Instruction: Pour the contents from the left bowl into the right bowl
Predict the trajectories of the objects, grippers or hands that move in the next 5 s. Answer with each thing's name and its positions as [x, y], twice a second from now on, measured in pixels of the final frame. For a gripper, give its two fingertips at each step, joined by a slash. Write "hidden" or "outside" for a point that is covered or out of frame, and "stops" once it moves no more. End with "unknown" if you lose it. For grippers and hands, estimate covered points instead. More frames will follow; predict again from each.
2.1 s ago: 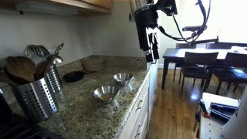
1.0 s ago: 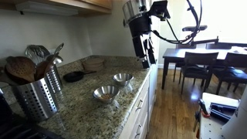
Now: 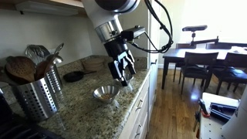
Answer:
gripper: [132, 74]/[125, 84] [123, 78]/[115, 89] [113, 82]/[104, 93] [110, 86]/[100, 97] [106, 89]/[96, 100] [104, 94]/[93, 106] [105, 94]/[95, 105] [105, 94]/[95, 105] [105, 94]/[95, 105] [105, 93]/[95, 105] [106, 94]/[97, 104]

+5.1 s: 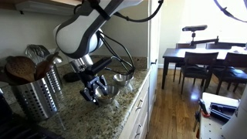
steel bowl: [106, 94] [107, 93] [105, 93] [108, 90] [110, 88] [109, 87] [109, 86] [108, 84] [108, 82] [108, 80] [109, 78]
gripper: [106, 95]/[98, 104] [104, 99]/[101, 102] [102, 98]/[100, 100] [105, 94]/[104, 96] [107, 92]/[105, 93] [105, 88]/[103, 89] [105, 87]/[104, 88] [105, 85]/[103, 86] [102, 82]/[101, 84] [104, 81]/[102, 82] [104, 79]/[103, 80]

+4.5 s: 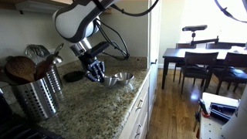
steel bowl: [108, 80] [109, 78] [111, 76] [113, 76] [115, 76] [116, 74] [115, 71] [114, 72] stops
gripper: [104, 81]/[103, 82] [104, 78]/[103, 80] [106, 75]/[105, 76] [110, 75]/[109, 76] [113, 75]/[112, 76] [111, 75]/[110, 76] [111, 69]/[110, 70] [110, 69]/[109, 70] [111, 72]/[110, 73] [113, 72]/[112, 72] [112, 70]/[111, 71]

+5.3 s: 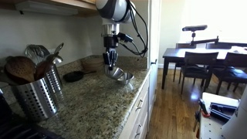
steel bowl: [115, 73] [116, 74] [117, 73] [116, 72] [115, 70] [116, 70] [117, 70] [115, 69] [115, 68] [116, 68] [118, 67]
gripper: [112, 70]/[111, 71] [114, 71]/[113, 71] [115, 70]/[114, 70] [116, 68]/[115, 68] [115, 68]/[114, 68] [115, 68]/[115, 68] [116, 68]/[115, 67] [115, 67]/[115, 66] [116, 67]/[115, 66] [117, 67]/[116, 66] [119, 66]/[118, 66]

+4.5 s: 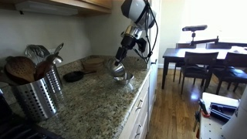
steel bowl: [116, 68] [118, 67] [119, 67] [120, 68] [120, 67] [120, 68] stops
gripper: [117, 67]/[116, 66] [119, 66]/[118, 66] [121, 66]/[120, 66] [121, 67]/[121, 66] [121, 67]/[121, 66] [121, 67]/[121, 66] [122, 68]/[122, 67] [122, 68]/[122, 67] [121, 67]/[121, 67] [122, 67]/[122, 67] [124, 68]/[123, 67]

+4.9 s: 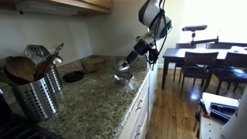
steel bowl: [122, 68] [121, 67] [121, 65] [121, 66] [122, 66] [122, 67] [123, 70] [124, 73] [125, 75] stops
gripper: [123, 68]/[123, 67] [123, 67]/[123, 66] [122, 66]/[122, 66] [123, 66]/[123, 66] [123, 66]/[123, 66] [124, 67]/[124, 66] [121, 71]/[120, 71] [122, 71]/[122, 72] [122, 73]/[121, 73] [122, 72]/[121, 72] [119, 72]/[118, 73]

